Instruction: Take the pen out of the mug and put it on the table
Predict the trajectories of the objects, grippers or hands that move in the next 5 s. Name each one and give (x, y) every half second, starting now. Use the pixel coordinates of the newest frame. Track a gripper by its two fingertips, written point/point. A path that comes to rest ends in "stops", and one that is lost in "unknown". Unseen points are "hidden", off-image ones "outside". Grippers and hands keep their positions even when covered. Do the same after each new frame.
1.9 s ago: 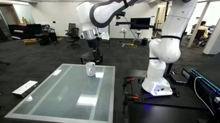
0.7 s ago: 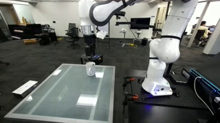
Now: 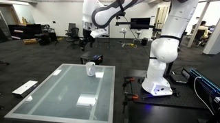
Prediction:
gripper: (90, 47)/(83, 51) (93, 48)/(85, 51) (96, 53)/(88, 55) (97, 58)/(89, 60) (98, 60)/(90, 62) (96, 60)/(89, 62) (96, 60)/(89, 63) (97, 61)/(90, 64) (96, 63)/(91, 65) (95, 64)/(92, 65) (94, 64)/(92, 64)

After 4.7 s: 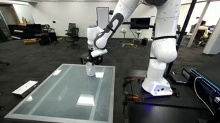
white pen with green cap: (91, 69) (92, 67) (93, 65) (92, 58) (88, 57) (84, 60) (81, 65) (78, 72) (76, 78) (75, 85) (76, 90)
gripper: (94, 64)/(93, 65) (93, 63)/(92, 64) (94, 59)/(93, 60) (94, 53)/(93, 54) (91, 52)/(89, 52) (86, 54)/(85, 55) (84, 60)/(83, 61) (81, 68)/(79, 69) (78, 76)/(77, 77) (77, 82)/(76, 83) (78, 81)/(72, 86)

